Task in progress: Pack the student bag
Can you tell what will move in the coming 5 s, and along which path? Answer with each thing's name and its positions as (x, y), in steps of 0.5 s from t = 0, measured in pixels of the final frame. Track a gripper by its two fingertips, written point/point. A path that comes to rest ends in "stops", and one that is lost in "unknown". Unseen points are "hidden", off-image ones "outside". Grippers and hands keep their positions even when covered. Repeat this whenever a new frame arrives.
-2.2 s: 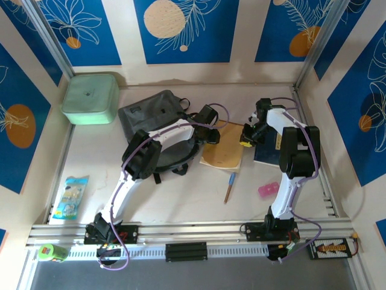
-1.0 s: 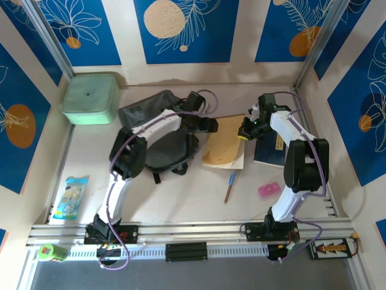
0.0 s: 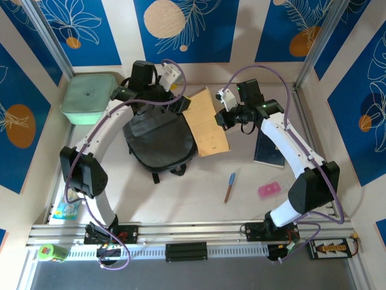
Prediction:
tan notebook: (206, 124) (203, 124) (201, 122) (198, 117) (195, 113) (195, 118) (194, 120) (193, 119) (189, 116) (190, 115) (212, 115)
robot's left gripper: (177, 88)/(190, 101) (183, 89)/(190, 105) (188, 102)/(189, 105) (183, 102)/(183, 103) (178, 103)/(179, 104) (178, 108)/(179, 109) (179, 109)/(179, 110) (177, 105)/(177, 105) (175, 103)/(175, 104) (169, 101)/(170, 102) (144, 93)/(162, 105)
robot's right gripper: (216, 119)/(217, 119) (214, 121)/(214, 120) (214, 120)/(215, 120) (218, 116)/(236, 109) (206, 115)/(221, 103) (200, 108)/(214, 94) (194, 112)/(203, 99) (203, 120)/(208, 114) (205, 121)/(209, 116) (208, 121)/(209, 120) (216, 123)/(216, 123)

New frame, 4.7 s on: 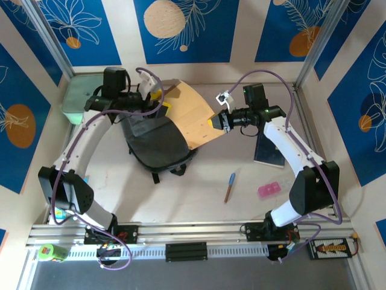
tan notebook: (191, 115) (216, 121) (224, 132) (225, 136) (227, 138) (218, 138) (196, 143) (183, 129) (172, 135) (167, 135) (169, 132)
robot's left gripper: (164, 95)/(170, 106) (142, 101)/(161, 109) (174, 144)/(185, 155) (186, 151)/(192, 155) (190, 151)/(190, 152) (174, 114)/(175, 114) (172, 102)/(172, 102) (169, 98)/(170, 98) (167, 94)/(168, 95) (167, 96)/(168, 96) (168, 98)/(169, 98)
robot's right gripper: (209, 122)/(209, 121) (220, 127)/(221, 127) (230, 140)/(230, 140) (231, 142)/(232, 142) (231, 142)/(232, 142) (220, 141)/(221, 141) (192, 148)/(193, 147) (187, 130)/(187, 130) (170, 133)/(170, 133) (173, 135)/(173, 135) (176, 127)/(179, 128)

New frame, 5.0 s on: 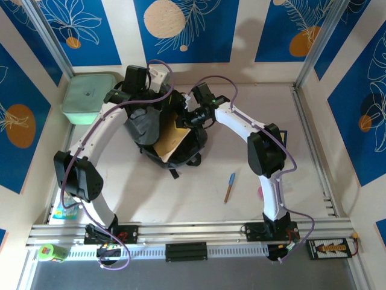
tan notebook: (169, 132) (165, 134) (162, 129) (159, 121) hidden hidden hidden hidden hidden hidden hidden
dark blue book: (271, 147) (271, 147) (271, 147) (271, 147) (271, 147) (271, 147) (261, 145) (250, 143) (244, 143) (238, 143) (238, 137)
robot's left gripper: (168, 98)/(169, 98) (170, 102)/(170, 103) (171, 102)/(172, 102) (172, 100)/(172, 100) (169, 106)/(173, 108) (159, 117)/(175, 118) (174, 124)/(190, 122) (208, 132)/(223, 132) (218, 142)/(229, 145) (219, 147)/(226, 149) (220, 148)/(225, 149)
robot's right gripper: (177, 127)/(179, 128) (179, 137)/(186, 141) (180, 136)/(180, 136) (168, 125)/(171, 126) (193, 122)/(206, 126) (255, 131)/(267, 140) (258, 139)/(268, 147) (232, 138)/(240, 144) (251, 139)/(259, 146) (246, 147)/(252, 151) (245, 144)/(248, 146)

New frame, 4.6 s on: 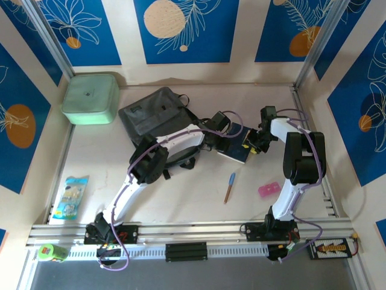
dark blue book: (236, 143) (238, 136) (240, 129) (242, 123) (221, 117) (207, 113) (189, 103) (182, 89) (184, 86) (201, 96) (219, 105)
robot's left gripper: (220, 147)/(226, 149) (220, 148)/(225, 149) (219, 148)/(226, 150) (211, 117)/(226, 122) (196, 120)/(208, 118) (206, 112)/(207, 112) (183, 103)/(184, 102) (175, 90)/(176, 89) (177, 89)/(177, 87) (173, 102)/(178, 93) (174, 129)/(190, 134)
robot's right gripper: (246, 147)/(251, 151) (245, 143)/(248, 145) (247, 143)/(248, 143) (251, 126)/(251, 127) (230, 122)/(230, 123) (227, 121)/(227, 121) (217, 118)/(226, 127) (199, 105)/(203, 118) (189, 98)/(189, 106) (197, 104)/(198, 106) (228, 119)/(229, 120)

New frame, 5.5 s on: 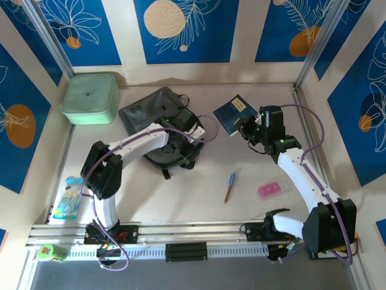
gray backpack: (162, 128) (162, 128) (162, 128) (162, 127) (163, 127) (166, 128) (168, 129) (174, 130) stops
dark blue book: (236, 115) (234, 118) (234, 119) (235, 120) (236, 120) (238, 121) (239, 122) (214, 129) (194, 131) hidden hidden
robot's left gripper: (185, 148)/(193, 156) (185, 150)/(191, 156) (184, 148)/(191, 156) (187, 146)/(192, 153) (193, 151)/(193, 151) (195, 149)/(196, 150) (192, 135)/(193, 135) (191, 108)/(191, 108) (192, 106)/(193, 106) (192, 103)/(192, 103) (189, 97)/(189, 97)
robot's right gripper: (237, 124)/(238, 125) (235, 128)/(236, 129) (237, 126)/(238, 128) (237, 127)/(238, 129) (238, 128)/(239, 130) (239, 129)/(240, 131) (241, 130)/(242, 132) (219, 139)/(220, 140) (197, 136)/(198, 137) (182, 130)/(183, 131) (180, 128)/(184, 134)

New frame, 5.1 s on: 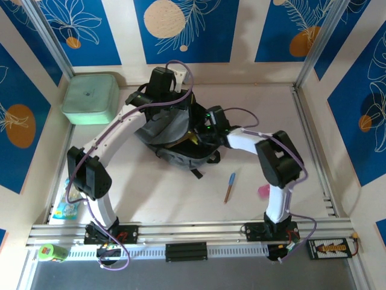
gray backpack: (177, 128) (179, 129) (179, 128) (180, 128) (186, 128) (197, 127) (196, 123) (195, 119) stops
robot's left gripper: (190, 97)/(190, 97) (191, 110)/(204, 111) (145, 146)/(156, 138) (151, 150)/(155, 143) (159, 141)/(159, 140) (174, 135)/(174, 134) (176, 134)/(176, 134) (180, 134)/(180, 133) (183, 134)/(183, 134) stops
robot's right gripper: (186, 129)/(191, 137) (226, 124)/(234, 135) (212, 134)/(223, 141) (200, 136)/(212, 142) (192, 142)/(203, 145) (181, 150)/(188, 150) (187, 141)/(196, 141) (198, 136)/(199, 136) (200, 141)/(205, 140) (200, 144)/(205, 144) (200, 145)/(205, 144)

